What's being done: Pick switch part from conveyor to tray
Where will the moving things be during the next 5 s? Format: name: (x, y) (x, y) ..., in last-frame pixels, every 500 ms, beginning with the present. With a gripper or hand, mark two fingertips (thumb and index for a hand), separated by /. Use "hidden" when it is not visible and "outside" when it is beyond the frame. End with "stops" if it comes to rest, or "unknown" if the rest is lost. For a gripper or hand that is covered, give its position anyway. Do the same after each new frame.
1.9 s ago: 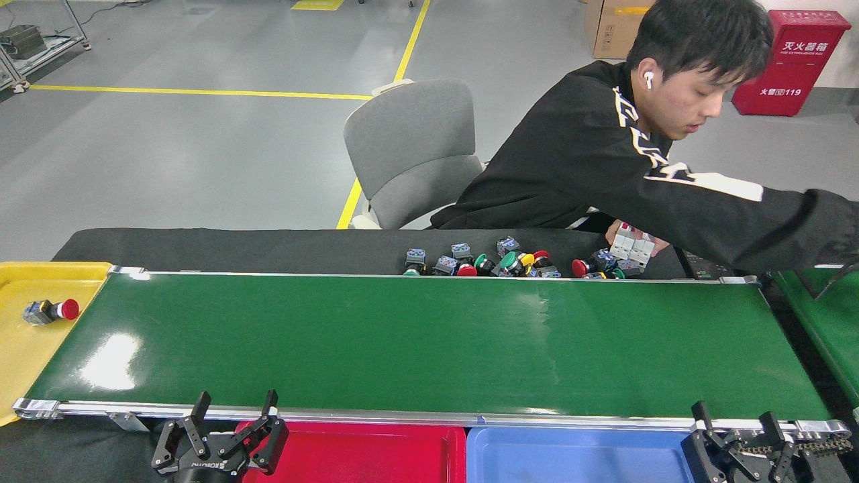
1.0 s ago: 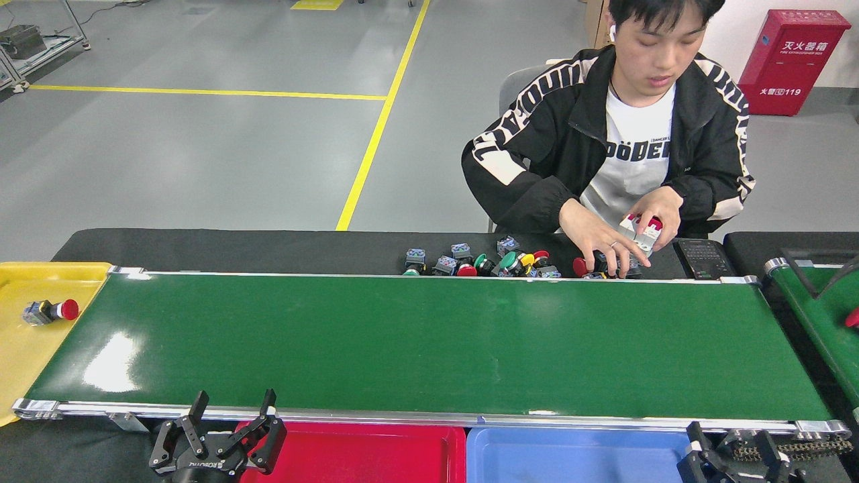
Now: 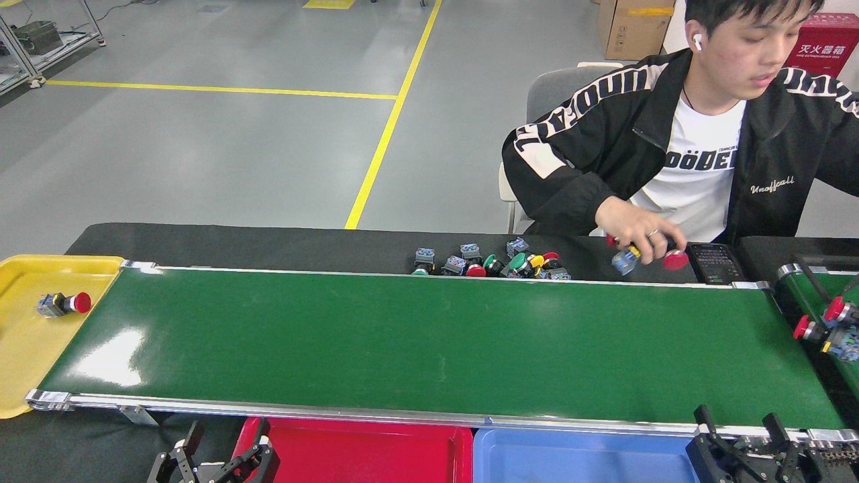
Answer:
red push-button switch: (824, 338) (769, 360) (727, 367) (697, 362) (656, 360) (506, 432) (404, 480) (402, 480) (404, 480) (402, 480) (396, 479)
red push-button switch: (848, 318) (800, 344) (759, 354) (727, 351) (701, 349) (667, 349) (633, 348) (600, 347) (571, 345) (553, 339) (487, 399)
green push-button switch: hidden (799, 322) (731, 316) (699, 315) (671, 314) (640, 312) (608, 311) (580, 310) (554, 309) (526, 309) (494, 307)
green push-button switch: hidden hidden hidden hidden hidden hidden (818, 354) (759, 383) (726, 388) (690, 385) (653, 381)
white circuit breaker: hidden hidden (853, 326) (838, 330) (811, 337) (783, 347) (754, 353) (722, 350) (695, 350) (660, 348) (625, 344)
red mushroom-button switch: hidden hidden hidden hidden hidden hidden hidden (842, 310) (830, 318) (773, 330) (740, 329)
red push-button switch: hidden hidden hidden hidden hidden hidden hidden hidden (850, 343) (796, 371) (756, 368)
left gripper: (197, 424)/(264, 421) (195, 422)/(262, 420) (194, 421)/(262, 418) (192, 420)/(260, 416) (192, 420)/(260, 416) (192, 422)/(260, 418) (189, 415)/(257, 411) (192, 399)/(258, 396) (211, 396)/(275, 393) (208, 397)/(273, 394) (200, 400)/(266, 397)
right gripper: (702, 408)/(770, 416) (700, 405)/(769, 414) (691, 388)/(757, 398) (676, 362)/(731, 373) (646, 353)/(685, 359) (516, 401)/(560, 386) (505, 414)/(558, 398) (634, 371)/(697, 377) (550, 351)/(606, 352) (541, 341)/(576, 349) (478, 410)/(515, 409)
human hand on the left: (658, 243)/(682, 251) outside (798, 201)/(814, 222) (574, 226)/(554, 248) (576, 260)/(566, 275) outside outside outside (524, 254)/(486, 270) (558, 256)/(531, 266) (537, 261)/(515, 268)
human hand on the right: outside outside outside outside outside outside (785, 235)/(796, 248) (785, 237)/(799, 250) (769, 230)/(791, 250) stops

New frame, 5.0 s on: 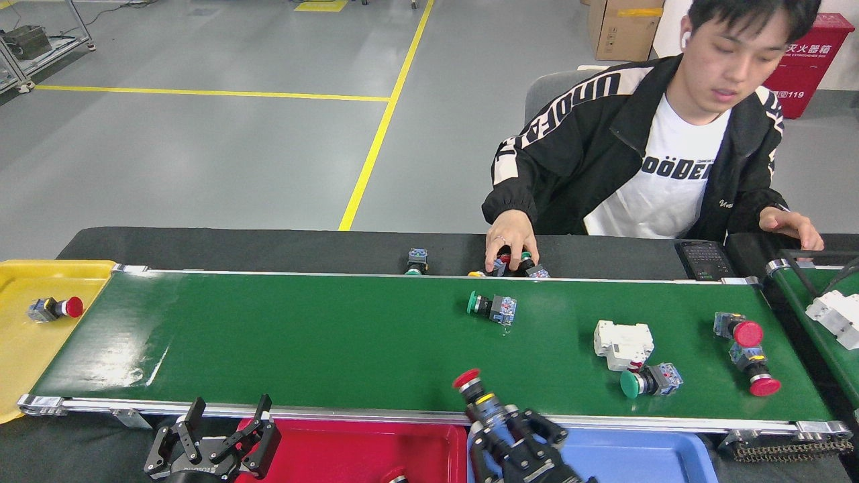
red push-button switch: (483, 402) (432, 442) (410, 455) (409, 454) (406, 452) (403, 452) (409, 451) stops
green push-button switch: (493, 307) (467, 306) (421, 307) (387, 307) (365, 306) (343, 304) (290, 428) (305, 458) (312, 453) stops
green push-button switch: (651, 381) (622, 382) (573, 375) (534, 372) (481, 371) (465, 370) (416, 455) (401, 474) stops
white circuit breaker: (623, 343) (597, 343) (549, 338) (511, 337) (477, 331) (449, 328) (427, 331) (400, 331) (374, 331) (351, 331) (319, 330)
white circuit breaker: (839, 318) (834, 323) (754, 321) (691, 320) (650, 317) (620, 317) (600, 323) (574, 325) (550, 326) (527, 326) (497, 322)
red mushroom-button switch: (738, 329) (712, 330) (661, 320) (622, 317) (586, 316) (556, 315) (534, 320) (509, 322) (482, 323) (457, 323) (423, 322)
red push-button switch: (754, 368) (727, 369) (675, 359) (636, 355) (599, 352) (568, 353) (545, 359) (517, 360) (490, 361) (465, 361) (430, 359)
green push-button switch: hidden hidden hidden (838, 309) (819, 310) (792, 312) (748, 361) (719, 367) (693, 369) (668, 371) (632, 369)
yellow push-button switch: hidden hidden (839, 272) (813, 276) (793, 281) (780, 283) (782, 298) (751, 313) (726, 312) (705, 315) (672, 312)
red push-button switch: hidden hidden (856, 282) (841, 284) (824, 286) (812, 288) (813, 311) (779, 339) (741, 378) (715, 379) (678, 375)
yellow push-button switch: (487, 271) (586, 265) (773, 190) hidden hidden hidden hidden hidden (855, 330) (848, 342) (812, 348)
red push-button switch: hidden hidden hidden hidden hidden (846, 271) (843, 285) (829, 291) (823, 298) (826, 308) (796, 308)
green push-button switch: hidden hidden hidden hidden hidden hidden hidden hidden (854, 291) (851, 299) (842, 308)
green push-button switch: (416, 262) (418, 262) (399, 263) (394, 264) (397, 263) (752, 187) hidden hidden hidden hidden (854, 280)
red push-button switch: (55, 309) (57, 307) (30, 324) (25, 328) (21, 331) (15, 334) (26, 325) (29, 323) stops
left gripper: (200, 400)/(266, 397) (204, 399)/(270, 396) (269, 344)/(332, 353) (328, 308)/(382, 328) (338, 298)/(389, 313) (314, 300)/(363, 314) (268, 409)/(318, 435) (230, 420)/(294, 435) (152, 441)/(224, 437) (210, 393)/(278, 399) (267, 350)/(325, 359)
right gripper: (475, 413)/(511, 412) (448, 427)/(494, 406) (614, 390)/(673, 387) (534, 383)/(589, 373) (459, 368)/(507, 359) (446, 366)/(486, 364) (416, 463)/(450, 424) (528, 384)/(581, 371) (618, 397)/(677, 399) (520, 339)/(577, 341) (478, 331)/(529, 332)
human hand on the left: (536, 262)/(514, 268) (601, 253)/(588, 261) (732, 190)/(751, 194) (716, 175)/(723, 190) (453, 253)/(434, 253) (751, 182)/(758, 192) outside (686, 221)/(672, 247) (676, 225)/(676, 243) (670, 203)/(671, 223) (649, 208)/(653, 230)
human hand on the right: (768, 227)/(807, 250) (771, 225)/(803, 250) (741, 212)/(771, 238) (735, 211)/(763, 235) (708, 214)/(734, 243) (691, 207)/(711, 231) (722, 226)/(731, 229) (710, 234)/(723, 254) (687, 228)/(705, 249) (672, 187)/(698, 209) (661, 204)/(670, 221)

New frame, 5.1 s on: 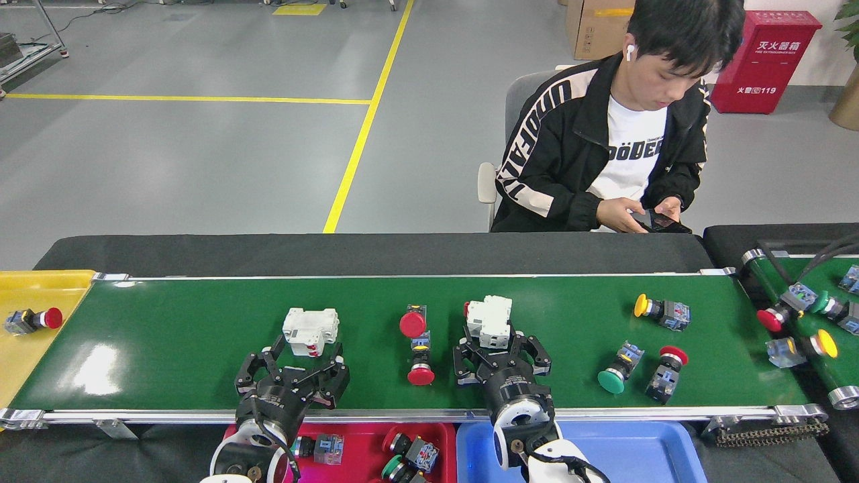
white circuit breaker: (310, 330) (292, 326) (292, 335) (369, 385) (514, 468) hidden hidden hidden hidden hidden hidden
white circuit breaker: (489, 321) (545, 380) (608, 462) (585, 474) (582, 474) (588, 475) stops
red mushroom-button switch: (413, 322) (380, 323) (346, 325) (320, 325) (288, 327) (266, 324) (242, 321) (211, 322) (187, 315) (166, 302) (141, 301)
red push-button switch: (420, 358) (387, 360) (351, 362) (323, 363) (291, 364) (267, 361) (241, 360) (210, 359) (197, 358) (197, 357) (314, 444)
green push-button switch: (621, 368) (587, 367) (551, 367) (524, 369) (490, 369) (465, 370) (438, 369) (405, 369) (374, 369) (343, 369) (312, 369)
yellow push-button switch: (662, 311) (631, 311) (599, 310) (574, 311) (543, 313) (521, 314) (497, 314) (467, 314) (440, 314) (412, 314) (384, 314)
red push-button switch: (667, 374) (632, 374) (597, 374) (569, 376) (534, 376) (508, 378) (480, 378) (446, 377) (414, 377) (384, 377) (352, 378)
yellow push-button switch: (801, 349) (720, 333) (666, 331) (641, 333) (609, 334) (586, 336) (561, 334) (531, 333) (483, 378) (399, 450) (386, 462)
red push-button switch: (787, 307) (747, 311) (716, 316) (694, 318) (663, 319) (642, 323) (616, 322) (584, 320) (555, 319) (527, 319) (499, 321)
green push-button switch: (839, 311) (808, 312) (770, 321) (732, 359) (699, 359) (677, 363) (652, 363) (618, 361) (587, 361) (556, 361) (525, 361)
green push-button switch: (854, 280) (835, 283) (819, 286) (817, 298) (800, 310) (763, 339) (735, 347) (703, 346) (673, 347) (644, 347) (614, 347)
left gripper: (283, 338)/(338, 347) (270, 336)/(315, 341) (267, 353)/(301, 356) (337, 404)/(371, 412) (456, 459)/(471, 473) (272, 402)/(325, 419) (167, 420)/(235, 419) (159, 371)/(222, 376) (167, 355)/(216, 351) (183, 361)/(213, 360) (298, 420)/(329, 438)
right gripper: (467, 330)/(517, 331) (536, 393)/(580, 390) (617, 469)/(650, 457) (618, 443)/(665, 423) (667, 378)/(726, 380) (609, 370)/(668, 370) (555, 337)/(608, 338) (522, 337)/(559, 335) (473, 383)/(506, 370) (390, 446)/(425, 421) (561, 367)/(618, 366)
human hand on the left: (643, 211)/(647, 232) (628, 209)/(629, 230) (613, 206)/(610, 227) (610, 198)/(605, 221) (600, 195)/(598, 219) (608, 199)/(604, 222) stops
human hand on the right: (658, 211)/(662, 225) (643, 212)/(650, 227) (626, 210)/(638, 225) (620, 201)/(632, 218) (615, 198)/(624, 215) (620, 201)/(631, 218) stops

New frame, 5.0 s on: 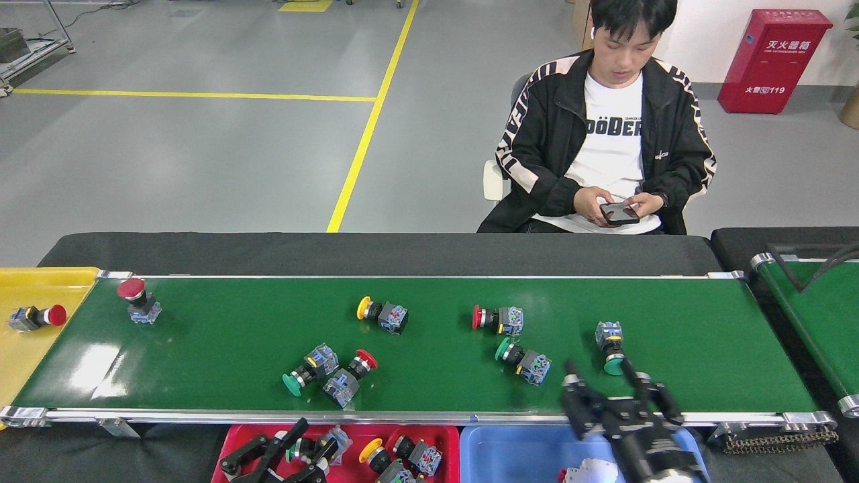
red mushroom-button switch: (140, 301) (111, 302) (96, 294) (72, 306) (53, 327) (50, 329) (49, 331) stops
red push-button switch: (319, 448) (336, 473) (343, 470) (345, 468) (345, 468) (346, 468) (348, 462) (351, 453) stops
green push-button switch: (310, 369) (279, 370) (255, 366) (231, 360) (217, 350) (248, 372) (301, 440) (306, 470) stops
yellow push-button switch: (383, 314) (354, 315) (332, 311) (310, 309) (287, 307) (261, 304) (231, 304) (202, 303) (175, 303) (147, 303) (121, 304)
red push-button switch: (350, 378) (316, 380) (292, 375) (271, 358) (258, 335) (245, 331) (224, 331) (194, 331) (165, 330) (137, 330) (110, 330)
yellow push-button switch: (385, 463) (375, 474) (380, 472) (381, 471) (381, 471) (377, 474) (373, 478) (378, 476) stops
red push-button switch: (498, 321) (468, 321) (446, 320) (422, 319) (396, 317) (369, 317) (338, 317) (308, 316) (280, 315) (252, 315) (224, 315)
green push-button switch: (523, 361) (491, 361) (466, 360) (440, 359) (411, 358) (382, 357) (349, 357) (317, 356) (287, 356) (257, 356) (237, 368)
green push-button switch: (612, 347) (582, 348) (557, 348) (543, 346) (467, 394) (347, 468) (330, 475) (332, 478) hidden hidden hidden
red push-button switch: (36, 318) (37, 318) (49, 311) (54, 306) (54, 303) (53, 303) stops
left gripper: (303, 423)/(334, 441) (172, 425)/(238, 432) (144, 413)/(212, 411) (184, 366)/(246, 370) (193, 348)/(241, 349) (229, 374)/(262, 377) (272, 430)/(308, 432) (209, 443)/(261, 436) (173, 413)/(240, 414) (207, 368)/(270, 372) (207, 363)/(266, 368)
right gripper: (569, 364)/(627, 364) (659, 400)/(722, 405) (557, 351)/(609, 352) (525, 346)/(562, 345) (469, 386)/(502, 373) (450, 417)/(499, 399) (618, 382)/(684, 387) (705, 401)/(776, 415) (699, 401)/(771, 414) (690, 400)/(760, 412) (682, 400)/(752, 411)

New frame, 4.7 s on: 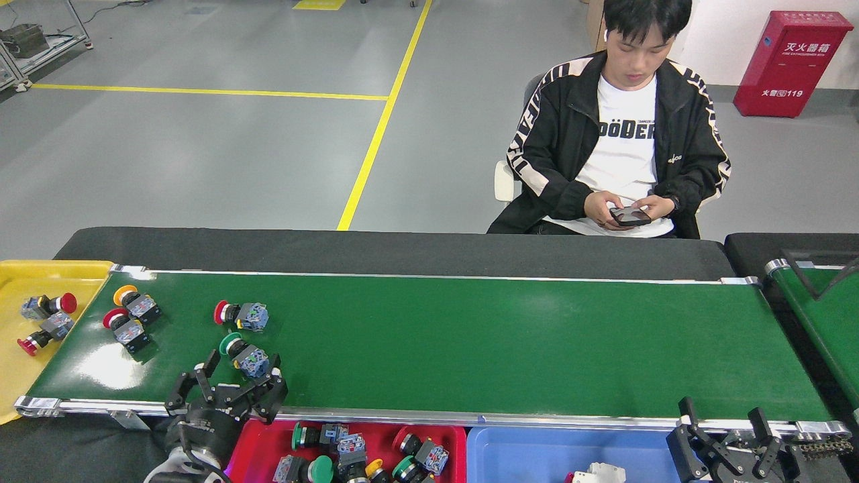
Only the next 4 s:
red mushroom-button switch: (46, 333) (44, 333) (42, 333) (35, 326) (30, 327) (29, 327) (27, 327) (19, 328) (12, 328)
yellow push-button switch: (137, 303) (110, 304) (85, 305) (69, 308) (67, 312) (65, 315) (58, 318) (48, 315) (41, 316)
red push-button switch: (127, 330) (99, 330) (68, 332) (31, 349) (23, 362) (20, 365) (19, 367) (12, 374) (8, 378)
red push-button switch: (242, 315) (213, 315) (184, 315) (159, 313) (135, 311) (109, 309) (81, 311) (56, 322) (39, 333)
green push-button switch: (246, 356) (230, 377) (228, 403) (301, 454) (312, 459) stops
left gripper: (216, 353)/(277, 357) (201, 370)/(258, 375) (199, 392)/(250, 395) (258, 436)/(292, 426) (228, 415)/(287, 420) (214, 410)/(281, 414) stops
right gripper: (686, 400)/(756, 411) (680, 400)/(749, 411) (675, 400)/(744, 411) (675, 404)/(745, 413) (676, 404)/(746, 414) (672, 402)/(740, 412) (657, 401)/(724, 410) (650, 394)/(719, 400) (647, 392)/(716, 395)

